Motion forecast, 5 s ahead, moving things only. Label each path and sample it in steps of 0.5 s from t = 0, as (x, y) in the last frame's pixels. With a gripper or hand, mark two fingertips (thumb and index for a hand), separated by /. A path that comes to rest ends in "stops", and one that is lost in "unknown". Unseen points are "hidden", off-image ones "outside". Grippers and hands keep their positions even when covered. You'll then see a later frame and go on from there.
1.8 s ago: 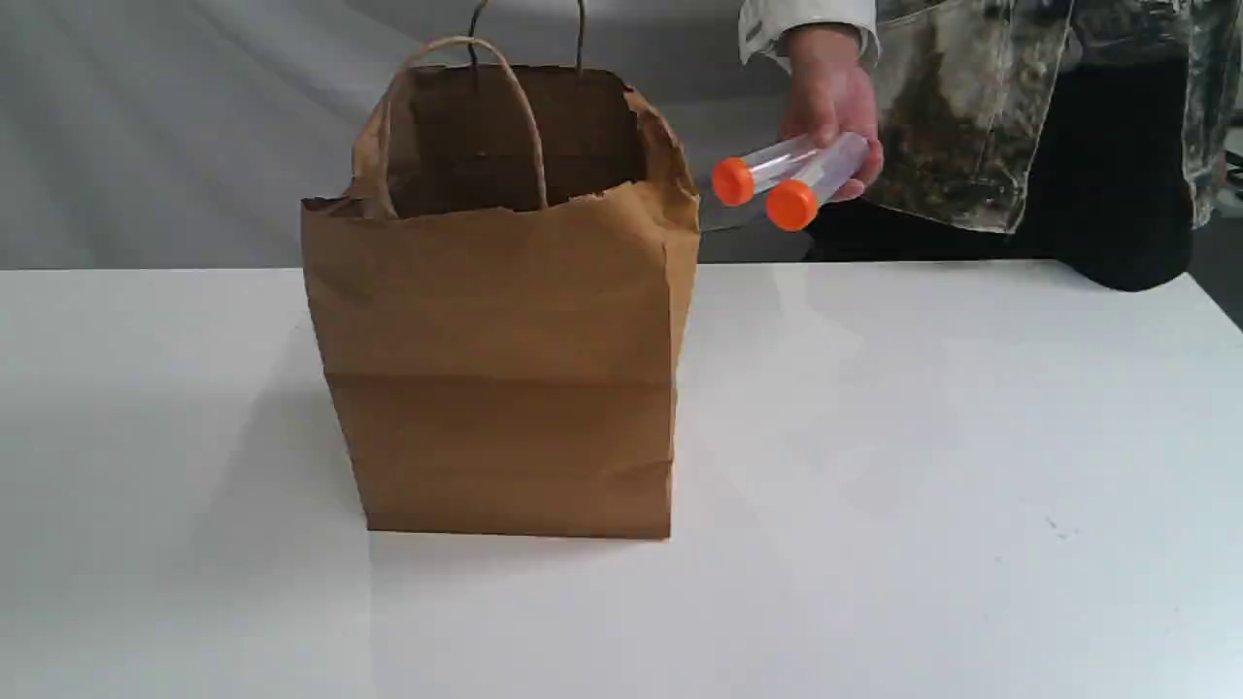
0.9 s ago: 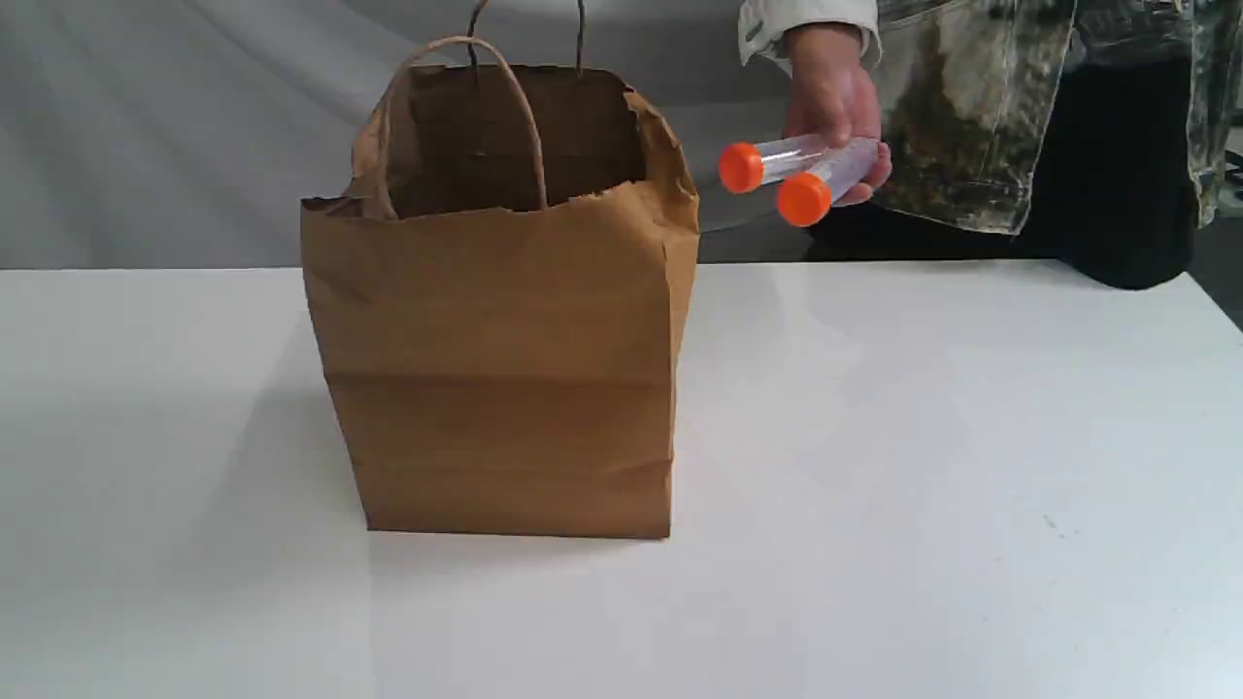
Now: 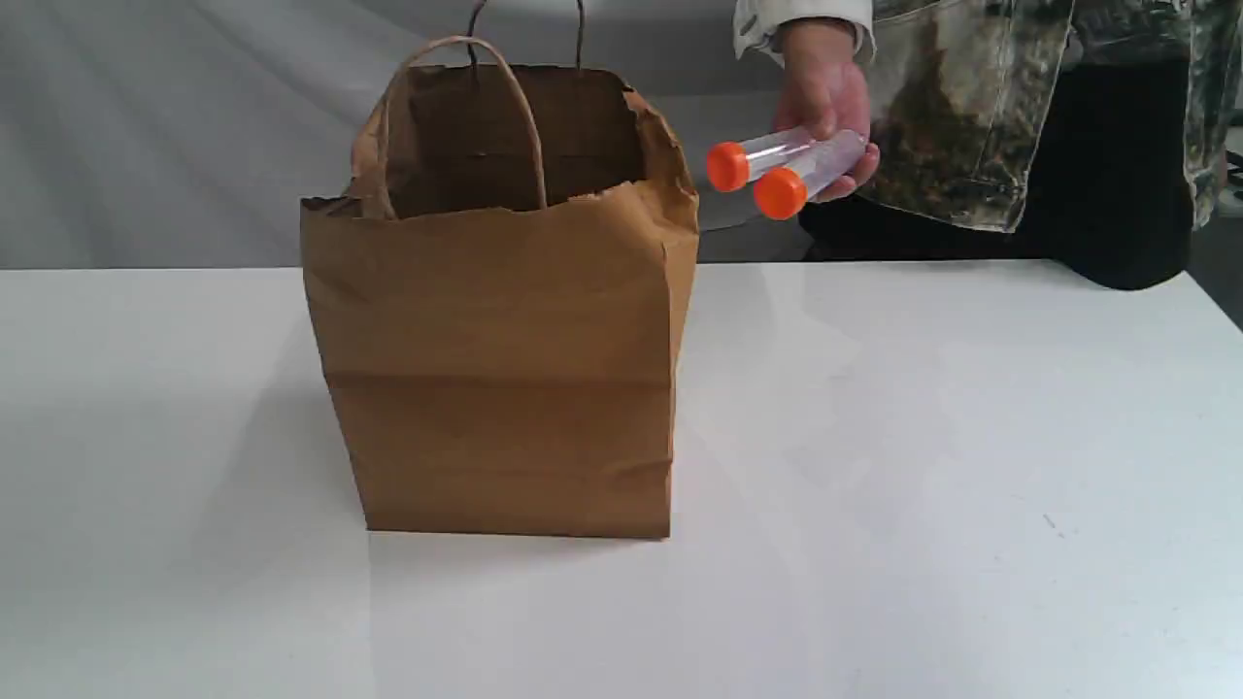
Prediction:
clear tube with orange cap: (767, 153) (768, 157) (770, 160) (772, 165) (777, 168) (784, 170) (793, 172) (796, 177) (796, 183) (795, 189) (794, 194)
clear tube with orange cap: (810, 175) (811, 177) (813, 180) (815, 184) (819, 189) (827, 192) (836, 195) (838, 199) (836, 204) stops
right gripper: outside outside outside (1014, 85)/(1037, 105) (969, 53)/(988, 73) (847, 46)/(861, 69) (693, 71)/(704, 96) (626, 112)/(639, 136) (621, 149)/(638, 172) (620, 166)/(640, 188) (620, 183)/(643, 204)
hand on the left: (821, 136)/(785, 155) (824, 141)/(786, 159) (825, 145)/(787, 162) (827, 149)/(788, 165) (831, 153)/(791, 169) (838, 155)/(797, 172) (847, 156)/(805, 174) (850, 160)/(808, 178) (848, 165)/(808, 182) stops

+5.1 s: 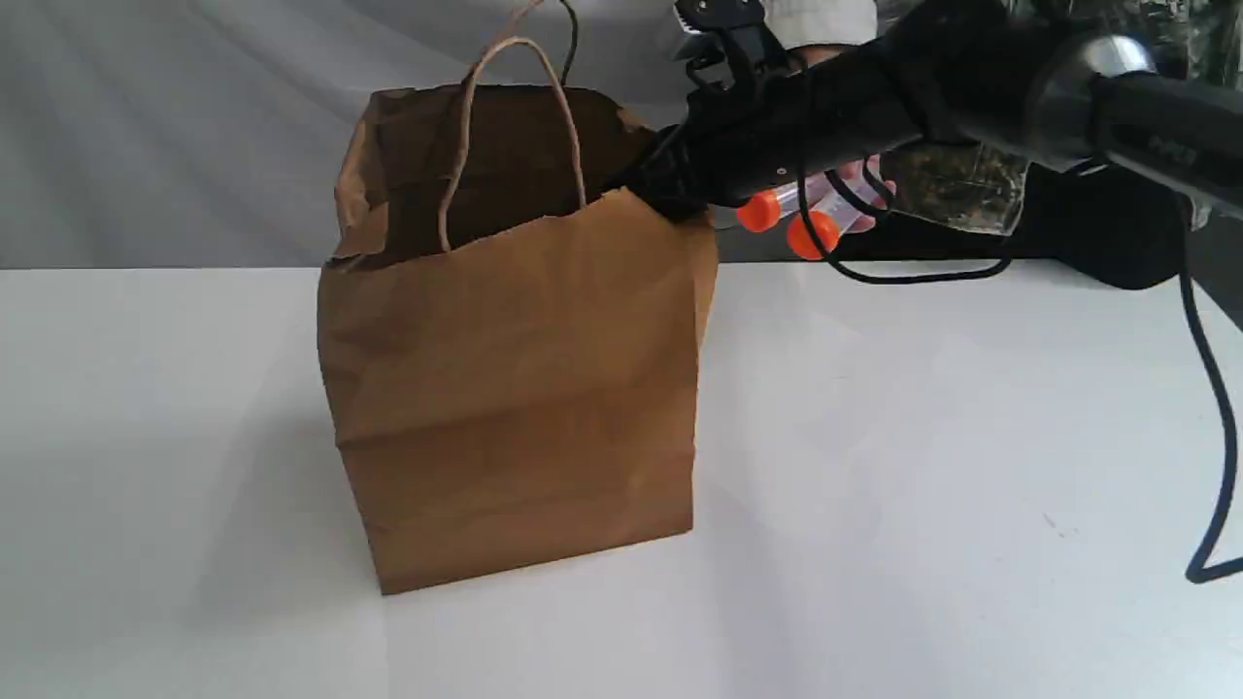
brown paper bag: (517, 334) (517, 334) (517, 334) (517, 334) (517, 334) (517, 334) (518, 335) (520, 336) (505, 340) (484, 329) (481, 319)
left gripper: outside (142, 158)/(111, 67) (315, 328)/(317, 118) (431, 344)/(453, 206) (555, 449)/(608, 285) (472, 375)/(507, 235) (500, 349)/(522, 199) (529, 324)/(538, 163) (526, 184)/(519, 17) (563, 98)/(551, 41) (586, 48)/(573, 54)
right gripper: (620, 183)/(643, 204) (623, 183)/(647, 204) (623, 183)/(647, 204) (623, 183)/(647, 204) (623, 183)/(647, 204) (623, 183)/(647, 204) (627, 184)/(650, 206) (631, 186)/(653, 208) (641, 186)/(660, 216) (669, 216)/(683, 243) (692, 230)/(703, 258)
hand on the left: (847, 173)/(810, 192) (849, 175)/(812, 194) (849, 175)/(812, 194) (851, 175)/(812, 194) (849, 177)/(812, 196) (847, 177)/(810, 196) (845, 180)/(808, 199) (844, 183)/(807, 202) (843, 184)/(806, 204) (726, 79)/(693, 81) (646, 43)/(618, 30)

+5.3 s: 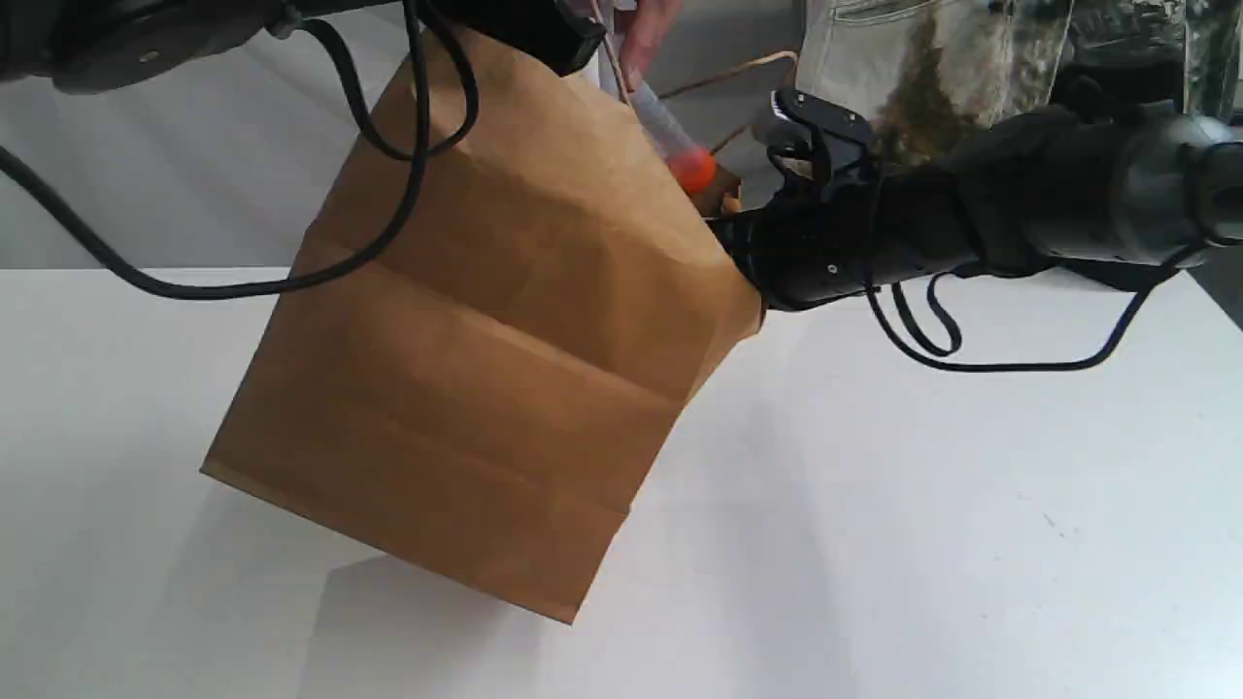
brown paper bag: (493, 315) (508, 305) (553, 276) (565, 226) (584, 249) (603, 272) (614, 285) stops
left gripper: (588, 50)/(577, 54) (582, 53)/(569, 55) (539, 82)/(526, 47) (459, 152)/(456, 6) (385, 118)/(378, 14) (311, 83)/(299, 22) (209, 54)/(195, 21) (67, 35)/(52, 7) (87, 224)/(48, 171) (159, 419)/(120, 386) (19, 421)/(4, 408)
right gripper: (701, 225)/(713, 254) (706, 214)/(719, 242) (706, 158)/(722, 185) (687, 85)/(708, 113) (693, 55)/(726, 85) (699, 26)/(743, 57) (703, 8)/(754, 41) outside (1148, 200)/(1166, 244) (1187, 497)/(1216, 551) outside
hand on the left: (631, 85)/(608, 62) (655, 64)/(616, 79) (747, 146)/(730, 157) (799, 246)/(779, 255) (810, 246)/(790, 256) (822, 245)/(801, 257) (829, 246)/(808, 258) (828, 248)/(808, 258) (829, 246)/(809, 258) (833, 245)/(812, 258) (823, 235)/(808, 254)

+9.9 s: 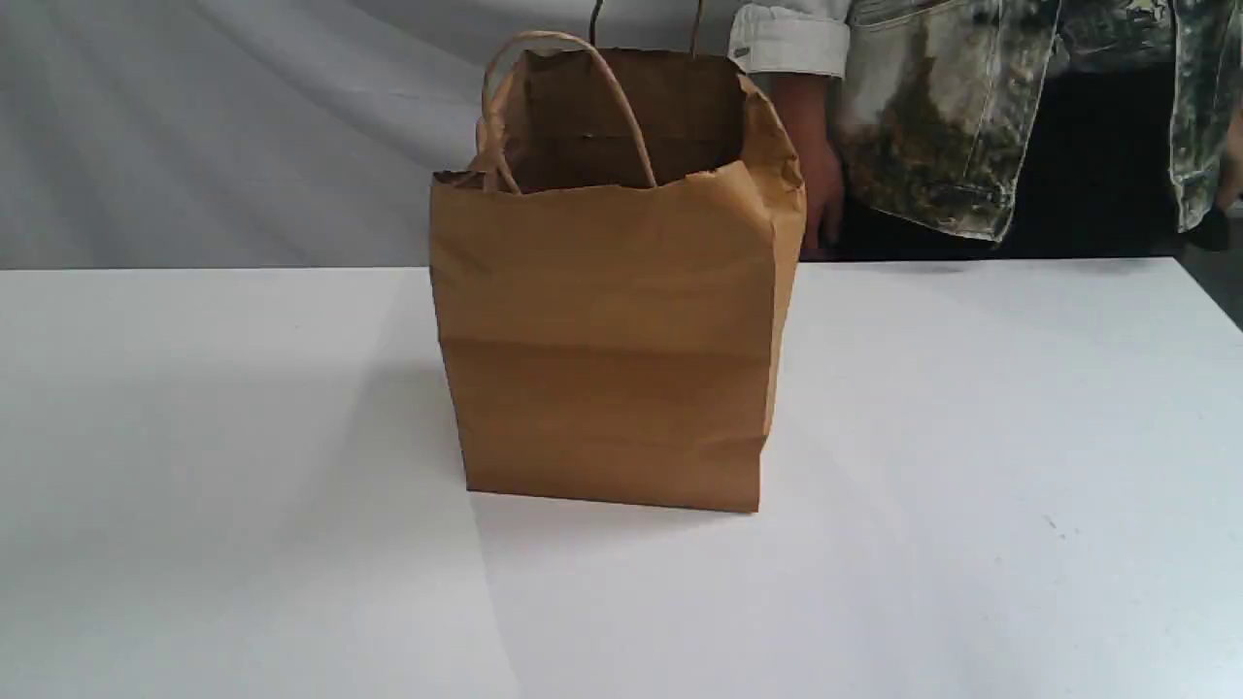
hand on the left: (831, 243)/(812, 258) (833, 245)/(814, 258) (836, 243)/(816, 258) (840, 245)/(817, 259) (837, 246)/(816, 260) (839, 242)/(821, 259) (840, 237)/(825, 257) (853, 209)/(844, 236) (861, 132)/(853, 157) (834, 88)/(824, 111) (719, 74)/(707, 93)
hand on the right: (1222, 204)/(1235, 198) (1208, 179)/(1218, 171) (1215, 189)/(1227, 178) (1220, 194)/(1234, 186) (1222, 200)/(1235, 192) outside outside outside outside (1224, 260)/(1238, 267) (1062, 218)/(1089, 219)

